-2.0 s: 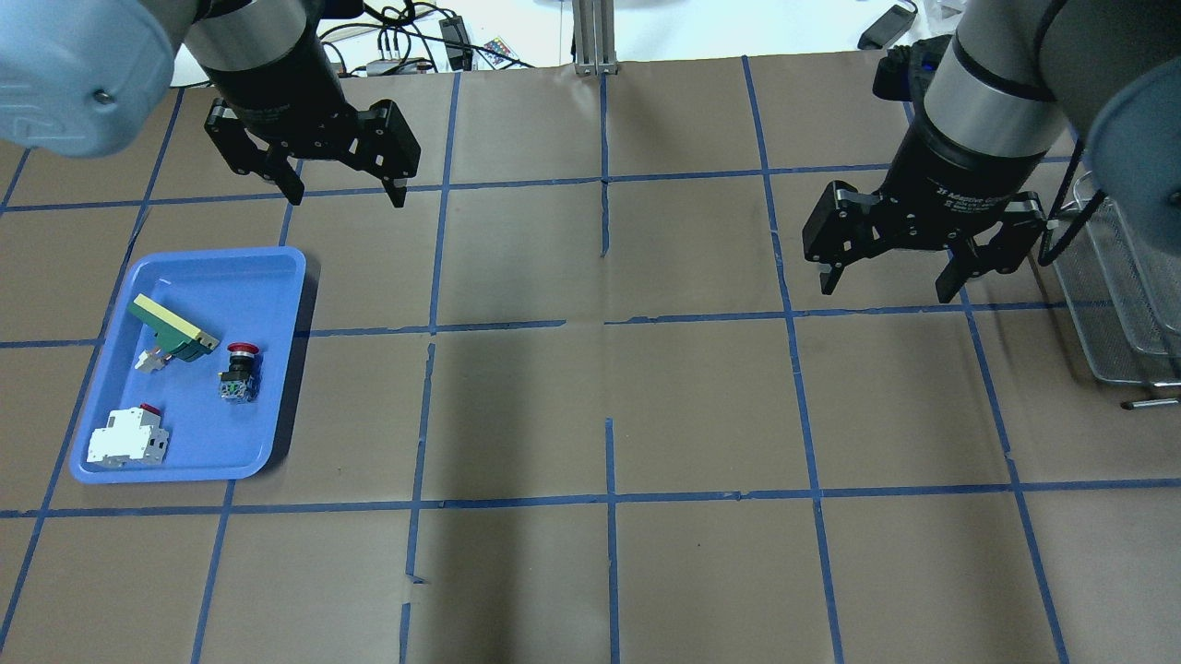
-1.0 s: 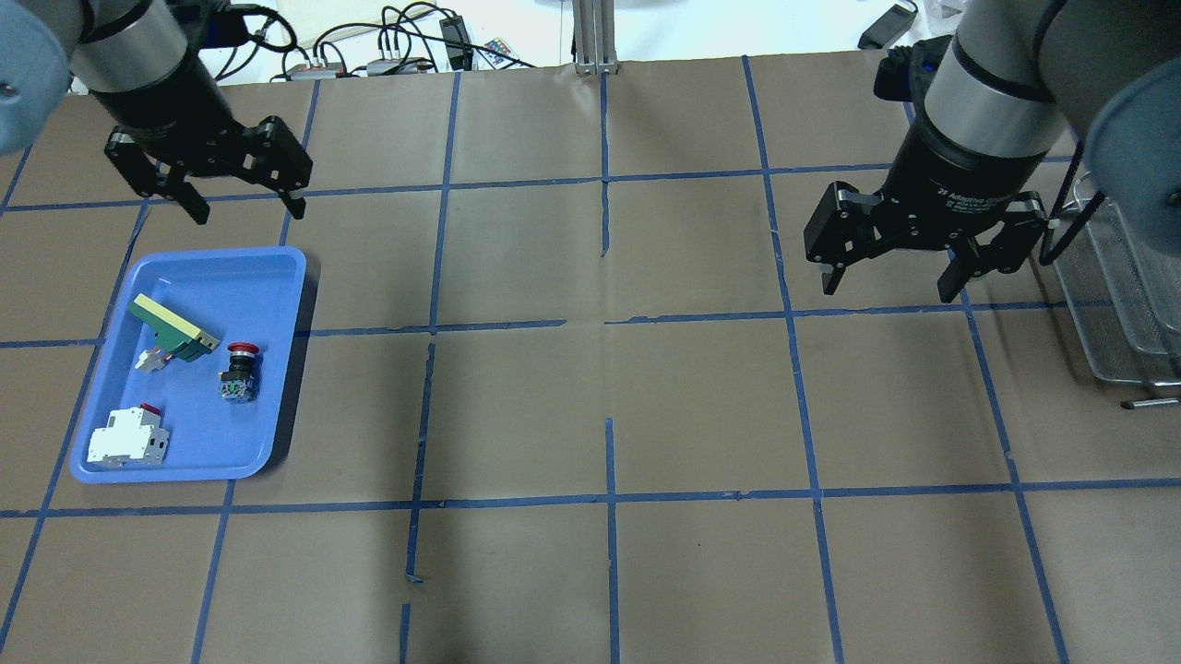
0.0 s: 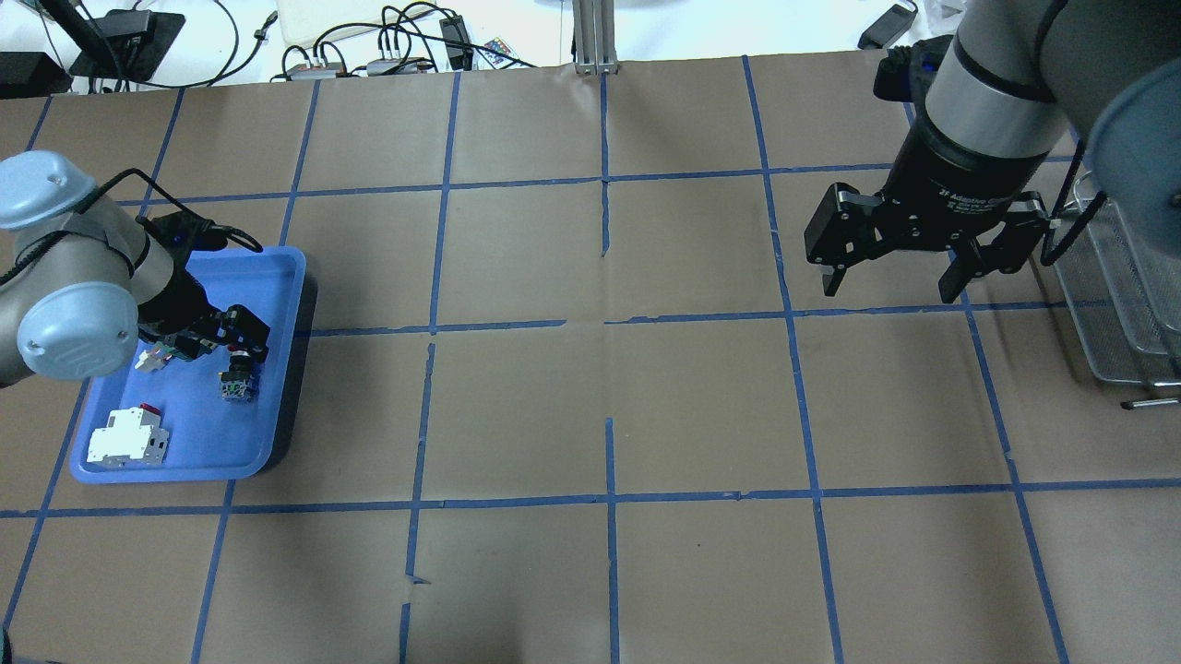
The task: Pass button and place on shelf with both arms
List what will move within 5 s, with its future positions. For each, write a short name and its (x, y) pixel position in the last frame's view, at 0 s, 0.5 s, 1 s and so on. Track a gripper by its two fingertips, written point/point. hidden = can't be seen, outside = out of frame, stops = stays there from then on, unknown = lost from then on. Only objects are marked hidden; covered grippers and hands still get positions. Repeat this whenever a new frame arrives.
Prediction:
red-capped black push button: (238, 373) (238, 373) (240, 372) (238, 371) (267, 321) (360, 267) (498, 227) (632, 230) (713, 243) (742, 237) (754, 227)
robot's left gripper: (193, 356)/(257, 358) (206, 383)/(264, 385) (200, 401)/(252, 399) (216, 402)/(241, 402) (226, 346)/(246, 358) (322, 278)/(332, 301) (470, 232)/(473, 260) (599, 229)/(597, 262) (668, 243)/(666, 278) (696, 238)/(695, 273) (709, 231)/(708, 266)
robot's right gripper: (833, 289)/(940, 295) (832, 288)/(939, 294) (830, 288)/(937, 294) (831, 288)/(937, 294) (828, 288)/(932, 287) (835, 282)/(926, 261) (870, 275)/(921, 221) (842, 277)/(869, 213) (810, 277)/(822, 204) (813, 291)/(813, 215) (803, 307)/(802, 230)

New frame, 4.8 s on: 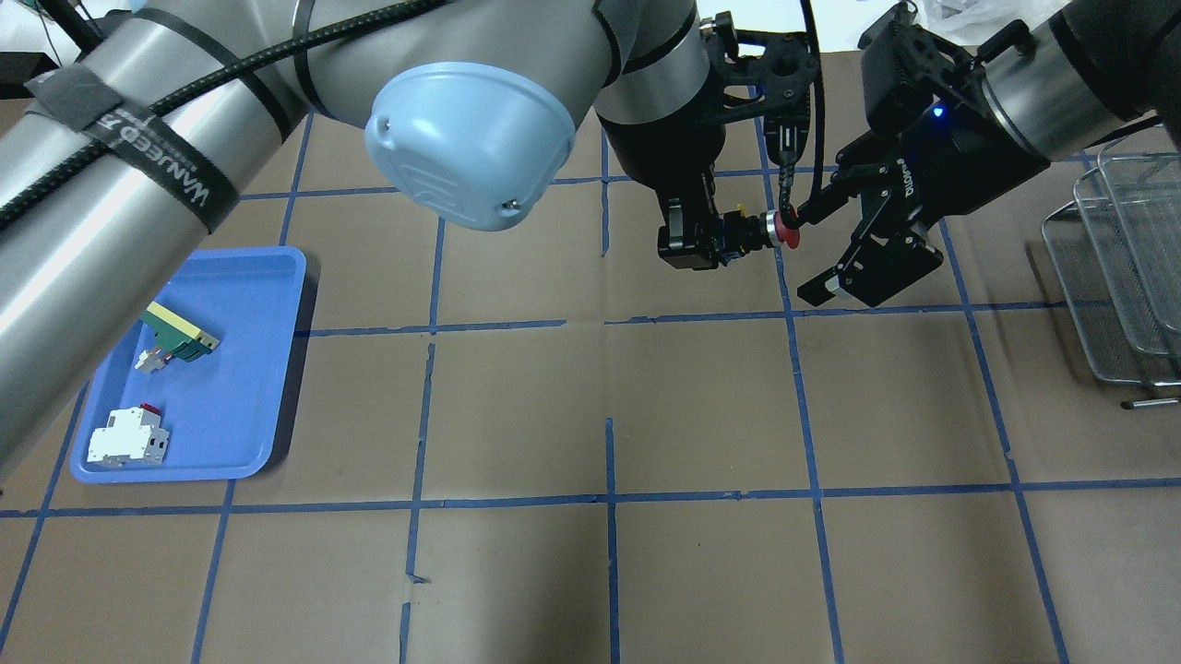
robot's right gripper: (804, 297)/(804, 222) (801, 313)/(799, 233) (794, 293)/(790, 208) (795, 282)/(791, 196) (793, 271)/(792, 183) (786, 270)/(785, 183) (781, 270)/(780, 184) (775, 271)/(774, 186) (774, 274)/(774, 191) (766, 261)/(766, 205) (765, 248)/(765, 214)

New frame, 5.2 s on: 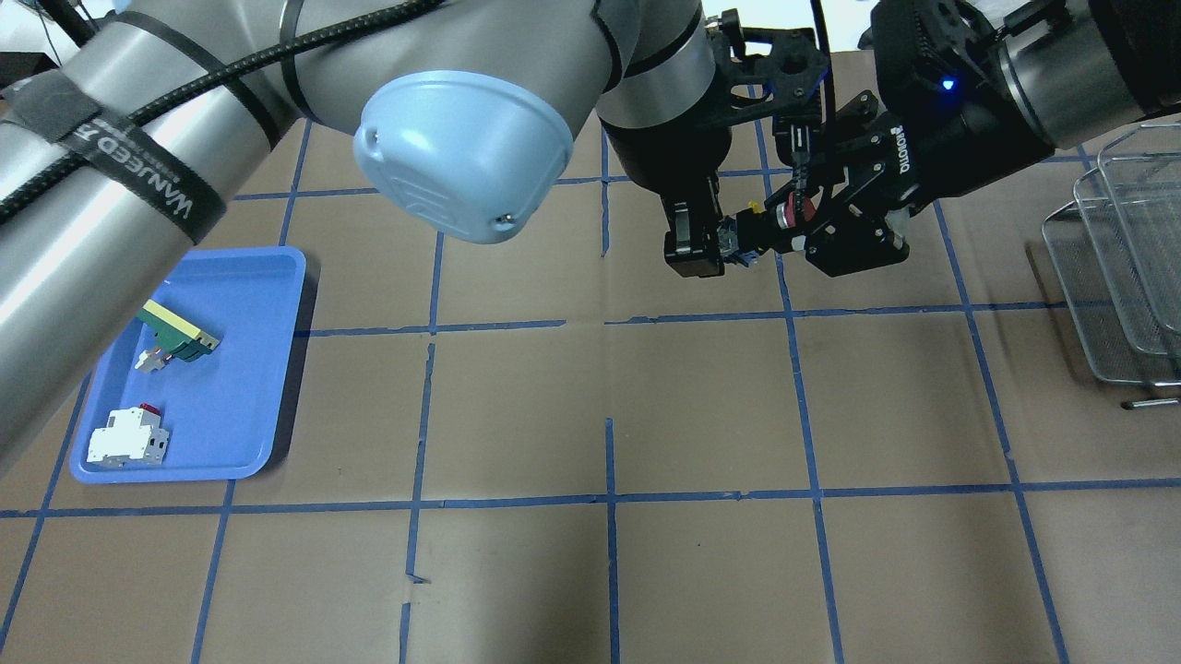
red-capped black push button: (764, 229) (781, 224) (916, 184) (1096, 125) (1161, 146) hidden hidden hidden hidden hidden hidden
robot's left gripper: (710, 232)/(711, 275) (688, 193)/(695, 280) (543, 162)/(581, 228) (406, 173)/(465, 215) (321, 186)/(407, 200) (298, 189)/(390, 185) stops
robot's right gripper: (765, 249)/(766, 214) (781, 246)/(781, 213) (927, 201)/(932, 170) (1093, 141)/(1106, 115) outside outside outside outside outside (1046, 184)/(1138, 166) (826, 227)/(929, 226)

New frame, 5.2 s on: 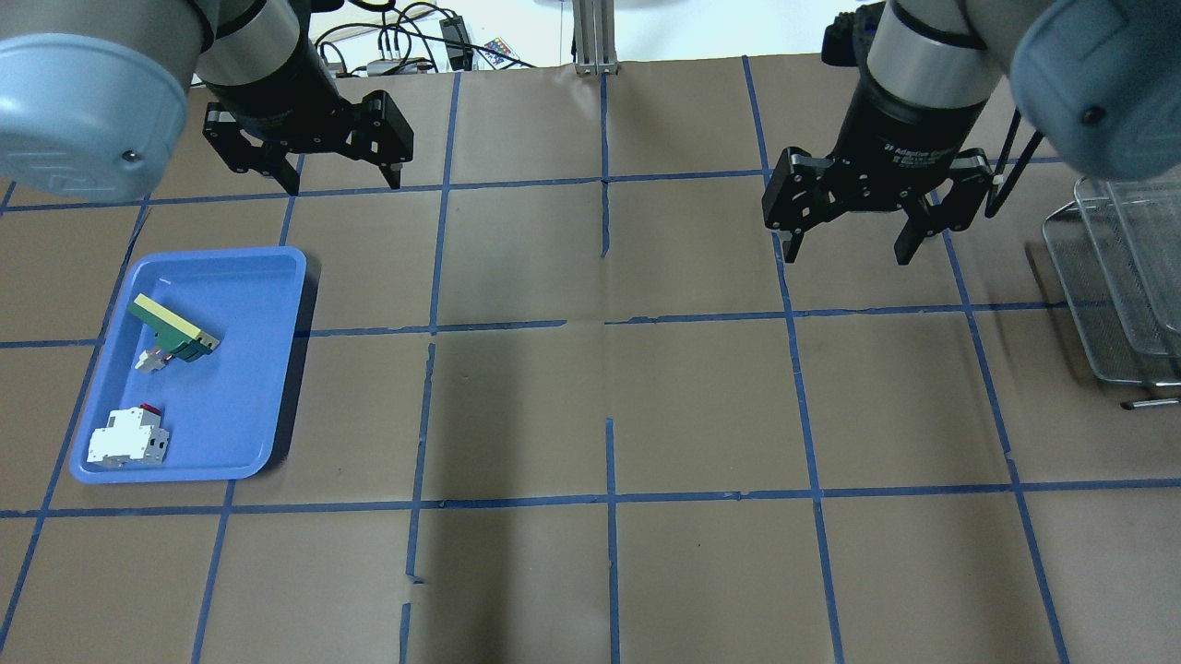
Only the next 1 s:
robot's right gripper: (796, 255)/(899, 257) (806, 291)/(911, 297) (818, 293)/(924, 300)

